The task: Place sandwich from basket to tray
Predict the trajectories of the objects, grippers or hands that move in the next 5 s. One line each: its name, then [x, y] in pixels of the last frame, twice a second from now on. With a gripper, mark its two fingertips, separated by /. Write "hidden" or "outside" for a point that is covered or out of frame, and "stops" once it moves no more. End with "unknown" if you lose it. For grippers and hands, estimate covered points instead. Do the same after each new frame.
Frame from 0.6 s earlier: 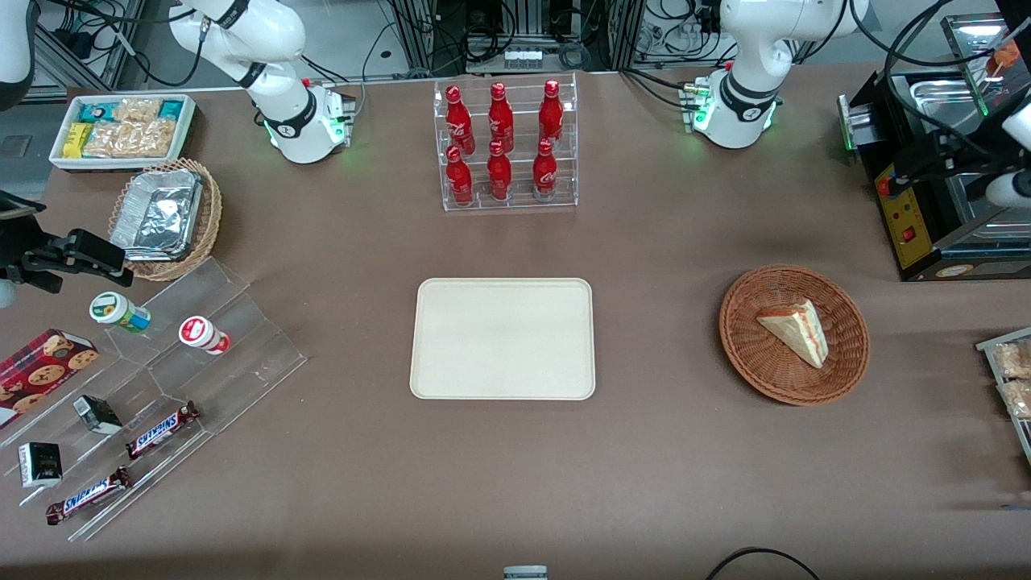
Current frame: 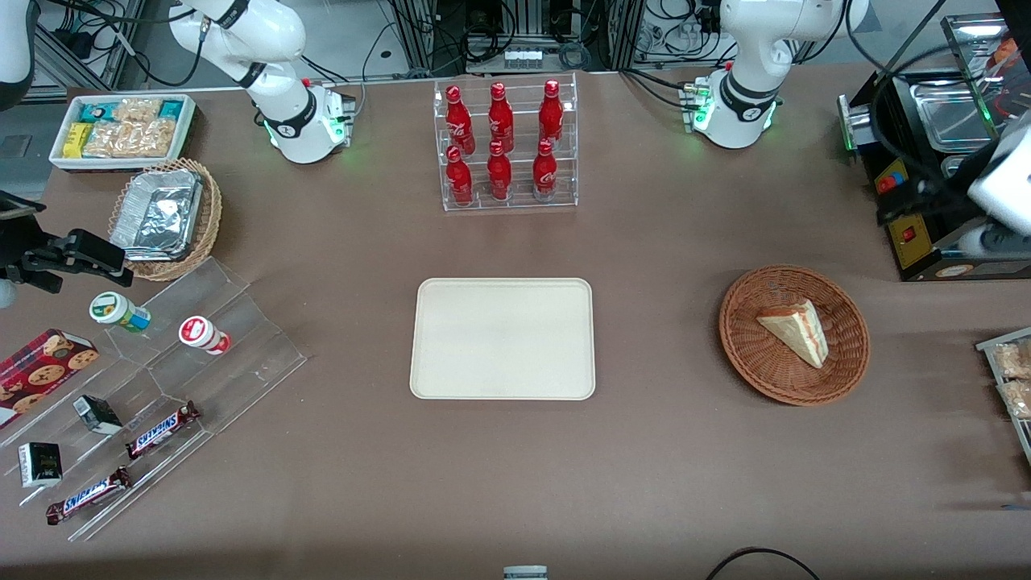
triangular sandwich: [797, 332] [797, 332] [797, 332] [797, 333] [797, 335] [797, 336] [803, 335] [780, 328] [697, 330] [613, 337] [576, 340]
gripper: [882, 219]/[951, 218] [848, 297]/[900, 273] [811, 332]/[841, 296] [796, 337]/[818, 301] [792, 334]/[814, 299] [791, 328]/[806, 303] [799, 322]/[805, 313] [797, 304]/[803, 299] [691, 297]/[698, 294] [608, 306]/[615, 304] [564, 310]/[571, 309]

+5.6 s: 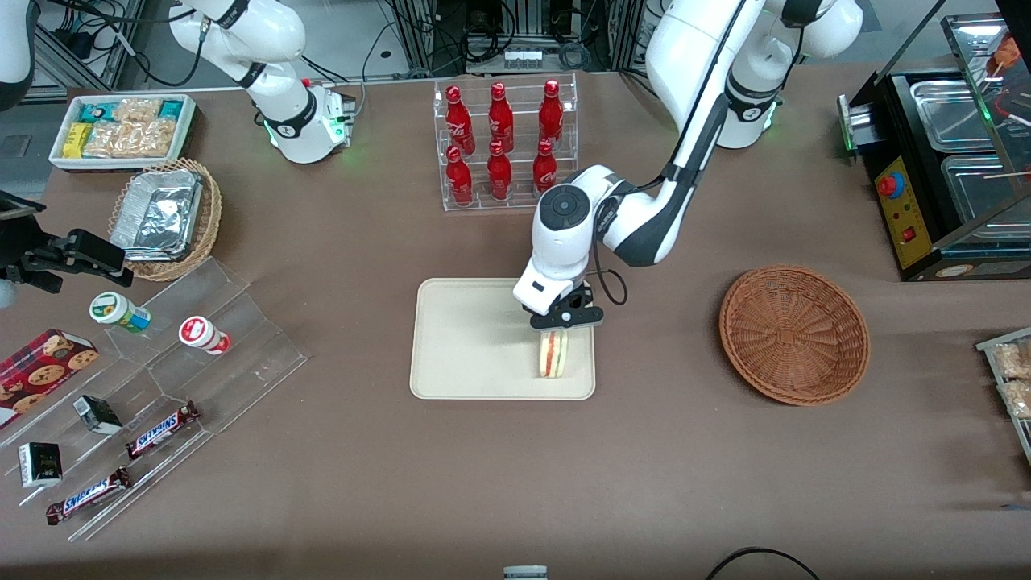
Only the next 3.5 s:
gripper: [553, 320]/[559, 319] [550, 319]/[556, 318] [553, 318]/[561, 316] [535, 320]/[572, 313] [537, 324]/[584, 310] [626, 308]/[678, 284] [723, 295]/[780, 273] [835, 251]/[897, 242]

